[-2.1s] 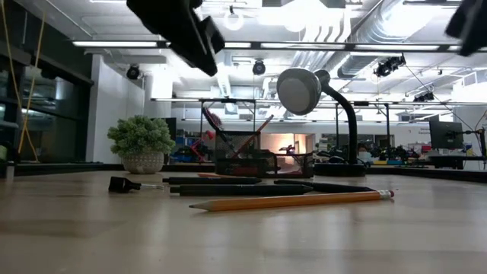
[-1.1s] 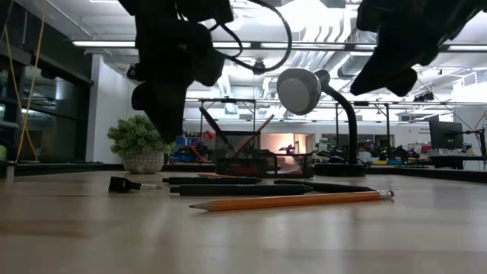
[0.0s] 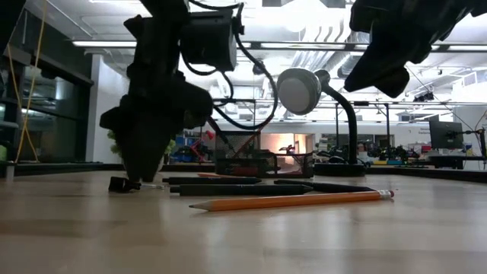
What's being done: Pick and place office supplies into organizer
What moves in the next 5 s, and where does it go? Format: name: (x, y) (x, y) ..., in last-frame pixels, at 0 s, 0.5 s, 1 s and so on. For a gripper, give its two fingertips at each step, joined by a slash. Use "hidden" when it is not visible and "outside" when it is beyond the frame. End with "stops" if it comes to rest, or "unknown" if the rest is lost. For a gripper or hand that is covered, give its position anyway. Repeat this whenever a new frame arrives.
black binder clip: (132, 185) (132, 185) (132, 185) (132, 185) (132, 185) (131, 185) (144, 174) (182, 149) (229, 117) (237, 125) (235, 144)
robot's left gripper: (135, 182)/(145, 182) (132, 184)/(141, 184) (133, 184)/(143, 185) (135, 183)/(145, 185) (134, 184)/(143, 185) (129, 193)/(136, 195) (136, 195)/(136, 195) (194, 143)/(194, 143) (243, 113)/(243, 113) (245, 118)/(245, 118) (251, 138)/(251, 138)
robot's right gripper: (345, 86)/(345, 88) (342, 83)/(342, 85) (342, 83)/(342, 85) (342, 83)/(342, 85) (341, 84)/(341, 85) (340, 83)/(340, 84) (340, 83)/(340, 84) (338, 82)/(338, 83) (342, 73)/(342, 75) (336, 71)/(336, 72) (329, 60)/(329, 61)

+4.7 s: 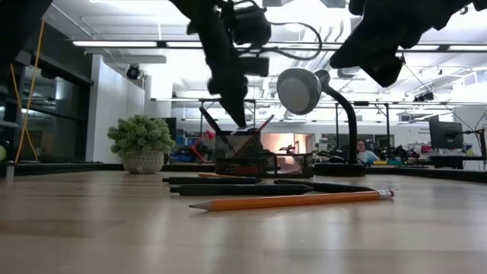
black binder clip: (237, 133) (234, 151) (234, 155) (234, 159) stops
robot's left gripper: (245, 129)/(245, 129) (248, 147)/(248, 147) (244, 145)/(244, 145) (246, 144)/(246, 145) (247, 144)/(247, 146) (234, 128)/(234, 128) (213, 117)/(213, 117) (165, 115)/(165, 115) (199, 97)/(199, 97) (201, 40)/(201, 40) (160, 84)/(160, 84)
robot's right gripper: (331, 64)/(331, 65) (328, 58)/(328, 59) (326, 57)/(326, 59) (326, 57)/(326, 59) (326, 58)/(326, 59) (329, 64)/(329, 66) (346, 82)/(345, 83) (367, 82)/(367, 84) (390, 106)/(388, 107) (360, 114)/(358, 115) (327, 108)/(327, 109)

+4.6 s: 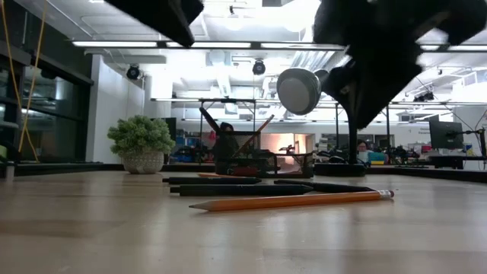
orange pencil: (292, 201) (292, 201) (292, 201) (292, 201) (292, 201) (292, 201) (293, 201) (293, 201) (293, 201) (298, 200) (313, 195)
robot's left gripper: (193, 48)/(193, 48) (160, 84)/(160, 84) (162, 79)/(162, 79) (186, 72)/(186, 72) (195, 69)/(195, 69) (194, 70)/(194, 70) (191, 76)/(191, 76) stops
robot's right gripper: (357, 126)/(355, 127) (339, 105)/(338, 106) (379, 134)/(372, 141) (393, 159)/(375, 163) (405, 180)/(382, 182) (399, 193)/(384, 193) (394, 191)/(381, 191) (393, 191)/(380, 191) (396, 199)/(383, 199) (402, 204)/(398, 204) (403, 181)/(402, 181)

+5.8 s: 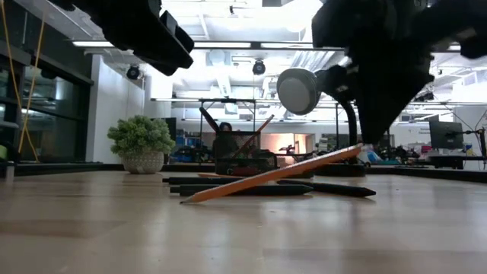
orange pencil: (277, 174) (277, 148) (308, 196) (314, 238) (289, 257) (282, 261) (280, 262) stops
robot's left gripper: (189, 63)/(189, 63) (209, 33)/(208, 32) (216, 31)/(214, 28) (201, 59)/(198, 57) (190, 62)/(185, 60) (173, 52)/(168, 48) (81, 2)/outside (99, 16)/(89, 9) (114, 22)/(105, 16) stops
robot's right gripper: (369, 142)/(368, 142) (351, 95)/(351, 95) (346, 82)/(346, 82) outside/(469, 86) outside outside outside outside outside outside outside

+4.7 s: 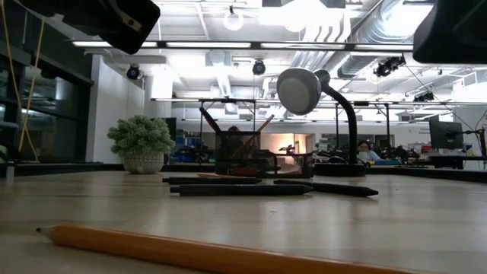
orange pencil: (277, 263) (277, 263) (277, 263) (267, 263) (265, 247) (285, 208) (304, 169) hidden hidden hidden hidden
robot's left gripper: (115, 23)/(105, 18) (119, 25)/(110, 20) (122, 27)/(113, 22) (122, 27)/(114, 22) (122, 27)/(113, 22) (109, 51)/(100, 47) (102, 52)/(92, 48) outside outside outside outside
robot's right gripper: outside outside outside outside outside outside (454, 170)/(454, 170) (363, 128)/(363, 127) (261, 76)/(261, 76) outside outside

